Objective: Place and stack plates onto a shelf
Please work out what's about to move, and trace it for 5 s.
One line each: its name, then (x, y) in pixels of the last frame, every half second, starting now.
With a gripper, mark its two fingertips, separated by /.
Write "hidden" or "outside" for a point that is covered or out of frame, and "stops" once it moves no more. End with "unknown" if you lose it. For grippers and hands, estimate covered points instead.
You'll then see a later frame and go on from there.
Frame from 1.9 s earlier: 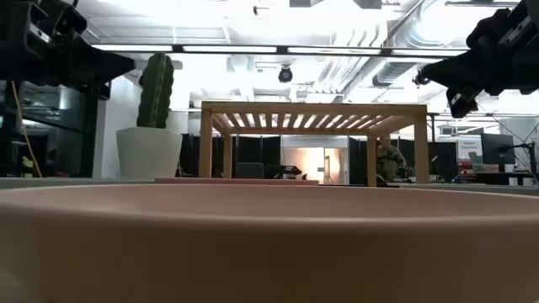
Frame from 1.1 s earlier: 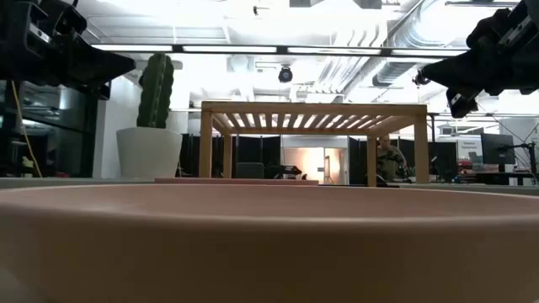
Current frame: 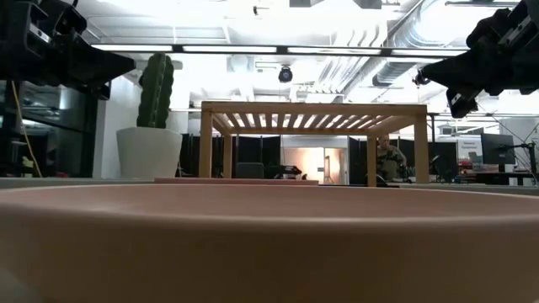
red plate: (237, 189) (237, 189) (237, 189) (237, 189) (237, 189) (237, 189) (237, 189) (237, 189) (248, 181) (300, 145) (304, 167)
robot's right gripper: (423, 74)/(423, 74) (423, 74)/(423, 74) (421, 71)/(421, 71) (411, 30)/(410, 32) (337, 93)/(343, 104) (311, 173)/(324, 178) (299, 181)/(313, 188) (302, 184)/(311, 189) (304, 165)/(304, 165) (311, 92)/(311, 92) (321, 102)/(321, 102)

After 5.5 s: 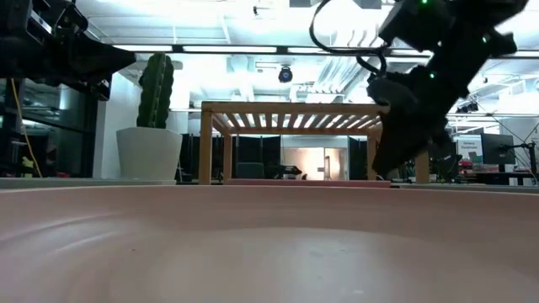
red plate: (308, 190) (308, 190) (308, 190) (302, 133) (294, 63) (316, 39) (354, 83) (355, 100) (356, 97) (358, 100) (358, 101)
robot's right gripper: (372, 170)/(376, 172) (355, 172)/(368, 179) (352, 194)/(360, 198) (330, 155)/(330, 156) (301, 63)/(301, 63) (343, 39)/(343, 39) (388, 74)/(388, 74) (386, 100)/(386, 100) (387, 114)/(387, 114) (387, 101)/(396, 105) (417, 61)/(423, 71)

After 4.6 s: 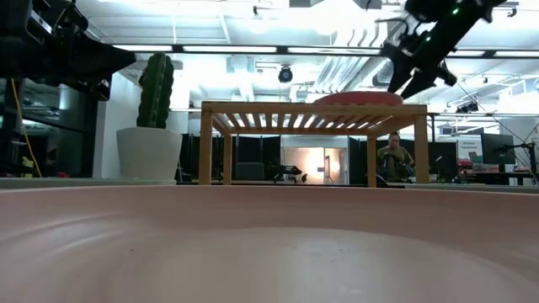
grey plate: (72, 189) (72, 189) (72, 189) (72, 189) (72, 189) (72, 189) (72, 189) (72, 189) (72, 189) (88, 108) (171, 48)
robot's left gripper: (136, 58)/(136, 58) (136, 58)/(136, 58) (136, 57)/(136, 57) (137, 48)/(137, 48) (140, 47)/(137, 41) (139, 66)/(127, 49) (96, 143)/(89, 141) (90, 176)/(79, 183) (72, 196)/(65, 202) (59, 118)/(59, 118) (180, 32)/(180, 32)
robot's right gripper: (389, 95)/(399, 99) (428, 65)/(434, 77) (425, 44)/(421, 65) outside outside outside outside/(376, 6) outside/(372, 18) stops

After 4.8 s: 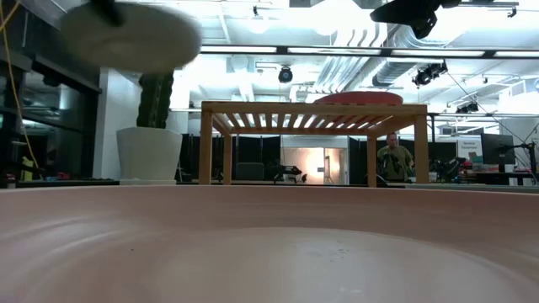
light pink plate: (269, 244) (269, 244) (269, 244) (269, 244) (269, 244) (269, 244) (269, 244) (269, 244) (278, 242) (320, 231) (362, 221)
grey plate: (131, 37) (232, 64) (257, 88) (260, 101) stops
robot's left gripper: (133, 24)/(133, 24) (238, 65)/(238, 65) (247, 89)/(247, 89) (249, 106)/(249, 107) (259, 94)/(256, 97) (244, 69)/(241, 67) outside outside stops
robot's right gripper: outside/(371, 17) (375, 1)/(371, 18) (374, 2)/(370, 19) (373, 2)/(370, 20) outside/(368, 13) outside/(368, 12) outside/(369, 9) (387, 58)/(383, 88) (399, 136)/(401, 172) (386, 184)/(393, 222) (375, 220)/(376, 222)

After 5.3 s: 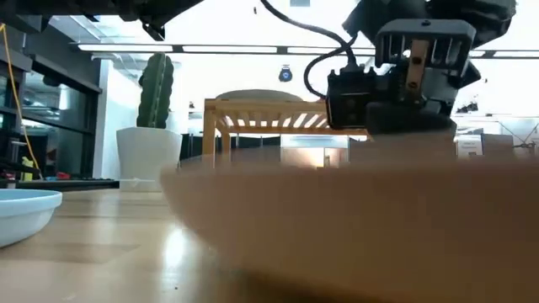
light pink plate: (387, 215) (369, 109) (351, 4) (360, 63) (361, 82) (360, 91) (360, 96) stops
robot's right gripper: (371, 208)/(371, 208) (348, 75)/(348, 75) (348, 26)/(348, 26) (392, 65)/(392, 65) (389, 90)/(389, 90) (389, 92)/(389, 92) (385, 90)/(390, 93) (393, 61)/(401, 68) (417, 77)/(426, 82) (399, 90)/(399, 90) (399, 97)/(399, 97)

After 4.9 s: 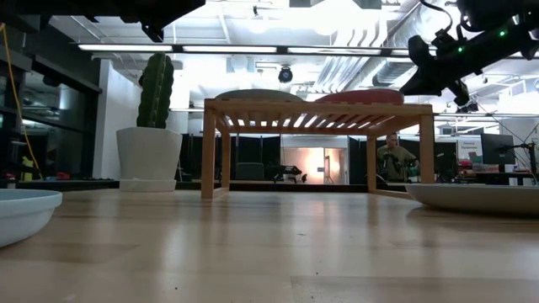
grey plate: (490, 198) (490, 198) (490, 198) (490, 198) (490, 198) (490, 198) (490, 198) (491, 197) (467, 174) (403, 126) (342, 87)
robot's left gripper: outside outside outside (205, 1)/outside (205, 1)/outside (205, 2)/outside (205, 4)/outside (205, 5)/outside (205, 4)/outside outside outside
robot's right gripper: (399, 93)/(399, 93) (396, 99)/(396, 99) (394, 59)/(394, 59) (415, 6)/(415, 6) (468, 82)/(468, 82) (498, 154)/(491, 165) (493, 206)/(490, 208) (490, 209)/(490, 211) (482, 195)/(482, 196) (390, 28)/(390, 28) outside

